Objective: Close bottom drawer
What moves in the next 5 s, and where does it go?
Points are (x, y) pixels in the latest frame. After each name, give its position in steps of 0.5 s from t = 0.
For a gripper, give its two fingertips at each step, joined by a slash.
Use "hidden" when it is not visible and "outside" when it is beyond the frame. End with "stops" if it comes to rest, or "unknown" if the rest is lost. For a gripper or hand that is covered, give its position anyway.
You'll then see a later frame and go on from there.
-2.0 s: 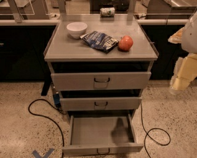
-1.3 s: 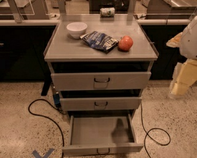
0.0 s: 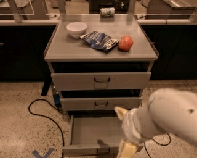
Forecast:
robot gripper with yellow fingers: (115, 109)/(120, 157) (112, 114)/(118, 157) (112, 115)/(118, 157) (115, 118)/(122, 157) (113, 116)/(120, 157) (122, 130)/(127, 157) (131, 143)/(135, 157) (129, 147)/(133, 157) (129, 148)/(132, 157) (132, 150)/(132, 157) (135, 155)/(131, 157)

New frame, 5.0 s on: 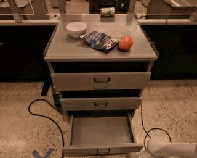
grey drawer with black handle: (102, 135) (102, 135) (102, 135) (102, 135) (102, 133) (102, 131) (102, 130) (102, 129) (101, 125) (101, 122) (101, 122)
robot gripper with yellow fingers: (135, 155)/(131, 157) (136, 157)/(130, 157) (136, 154)/(130, 157) (136, 149)/(129, 157) (135, 145)/(128, 157) (134, 142)/(127, 157) (133, 143)/(126, 157) (129, 137)/(121, 157) (126, 132)/(117, 152) (124, 127)/(114, 146) (123, 126)/(114, 144)

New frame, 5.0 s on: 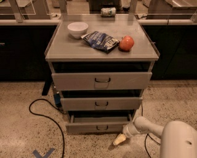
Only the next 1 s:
grey drawer with black handle: (101, 122) (101, 121) (101, 118)
robot gripper with yellow fingers: (123, 126)/(114, 144) (121, 125)/(111, 140) (121, 120)/(111, 134)

